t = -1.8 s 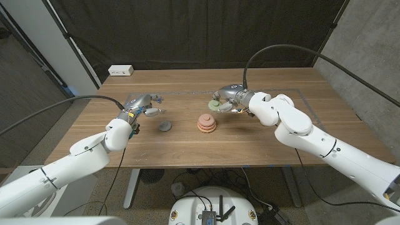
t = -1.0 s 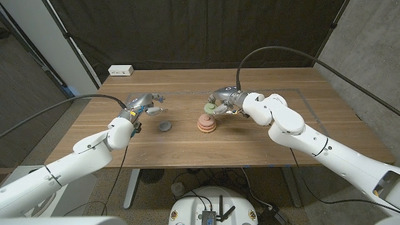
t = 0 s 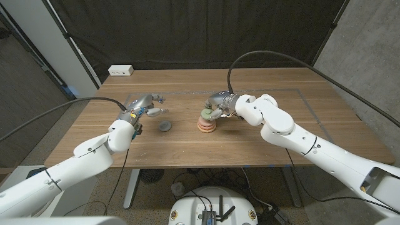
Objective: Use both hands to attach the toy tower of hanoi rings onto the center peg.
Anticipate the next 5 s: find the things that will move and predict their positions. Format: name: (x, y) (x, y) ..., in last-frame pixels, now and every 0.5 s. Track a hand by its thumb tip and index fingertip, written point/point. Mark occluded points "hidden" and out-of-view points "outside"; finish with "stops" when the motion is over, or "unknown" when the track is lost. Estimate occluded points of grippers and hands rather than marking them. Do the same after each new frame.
right hand: (208, 119)/(207, 108) (208, 121)/(207, 110) (207, 122)/(206, 111) (207, 123)/(205, 112) (206, 123)/(205, 112) (206, 124)/(204, 112) (206, 124)/(204, 112) (207, 123)/(205, 112) (211, 122)/(207, 111) (215, 119)/(212, 107) (221, 116)/(220, 103)

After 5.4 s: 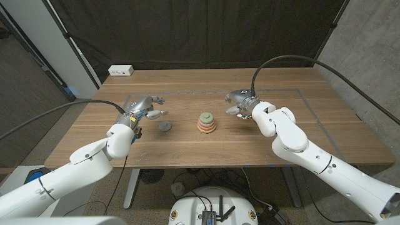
left hand: (168, 112)/(163, 103) (168, 111)/(163, 101) (169, 109)/(165, 100) (171, 108)/(167, 99) (173, 108)/(168, 98) (172, 109)/(168, 99) (168, 113)/(167, 100) (163, 116)/(164, 102) (158, 118)/(162, 103) (158, 121)/(162, 106) (159, 124)/(163, 110)
right hand: (226, 112)/(226, 101) (232, 110)/(231, 98) (239, 109)/(239, 96) (246, 108)/(247, 95) (252, 108)/(253, 95) (254, 109)/(255, 95) (254, 110)/(255, 97) (253, 111)/(254, 97) stops

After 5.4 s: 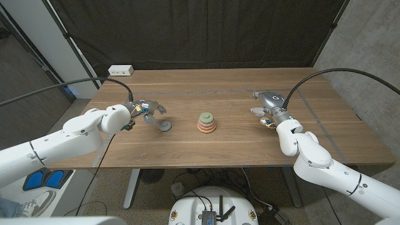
gray ring: (165, 126) (165, 126) (165, 126) (165, 126) (165, 126) (165, 126) (165, 126) (164, 126) (164, 124) (164, 121) (163, 117)
left hand: (160, 127)/(164, 112) (161, 130)/(165, 115) (162, 131)/(166, 117) (163, 132)/(167, 120) (164, 132)/(167, 120) (164, 133)/(167, 121) (164, 133)/(166, 121) (164, 133)/(166, 121) (163, 130)/(165, 119) (162, 127)/(165, 116) (161, 122)/(164, 112)

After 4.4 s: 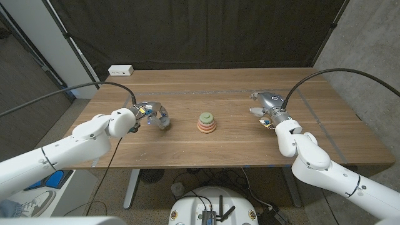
gray ring: (164, 122) (163, 118) (163, 113) (166, 111) (169, 109) (174, 107) (180, 107) (187, 107) (194, 107) (198, 108) (202, 110)
left hand: (162, 128)/(165, 117) (161, 123)/(164, 112) (160, 118)/(164, 108) (162, 116)/(167, 106) (165, 114)/(170, 104) (171, 113)/(175, 103) (177, 112)/(182, 102) (184, 112)/(190, 102) (190, 112)/(196, 102) (195, 113)/(201, 103) (198, 114)/(206, 105)
right hand: (249, 109)/(251, 97) (249, 109)/(251, 97) (249, 109)/(251, 97) (249, 109)/(251, 97) (250, 109)/(252, 97) (251, 109)/(253, 97) (251, 109)/(253, 97) (252, 110)/(255, 97) (254, 110)/(256, 98) stops

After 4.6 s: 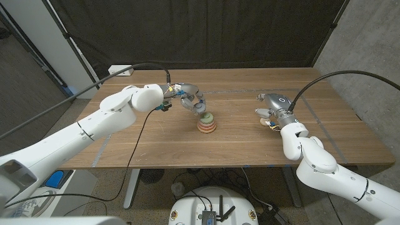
gray ring: (199, 108) (203, 110) (206, 112) (207, 113) stops
left hand: (196, 113)/(202, 103) (199, 115)/(206, 105) (201, 116)/(210, 107) (202, 117)/(211, 109) (204, 118)/(212, 110) (204, 118)/(212, 111) (204, 119)/(213, 111) (202, 118)/(212, 109) (202, 118)/(212, 109) (200, 118)/(209, 107) (197, 116)/(203, 103)

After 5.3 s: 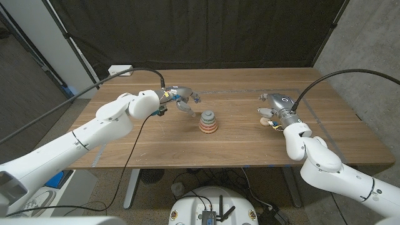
left hand: (194, 115)/(199, 102) (189, 113)/(191, 99) (183, 111)/(183, 98) (177, 111)/(175, 98) (172, 112)/(169, 99) (169, 112)/(165, 100) stops
right hand: (258, 110)/(260, 98) (257, 109)/(259, 97) (257, 108)/(259, 96) (257, 108)/(259, 96) (257, 109)/(259, 97) (257, 111)/(260, 99) (258, 113)/(262, 100) (260, 115)/(264, 103) (261, 118)/(266, 106) (261, 120)/(266, 109) (261, 121)/(266, 112)

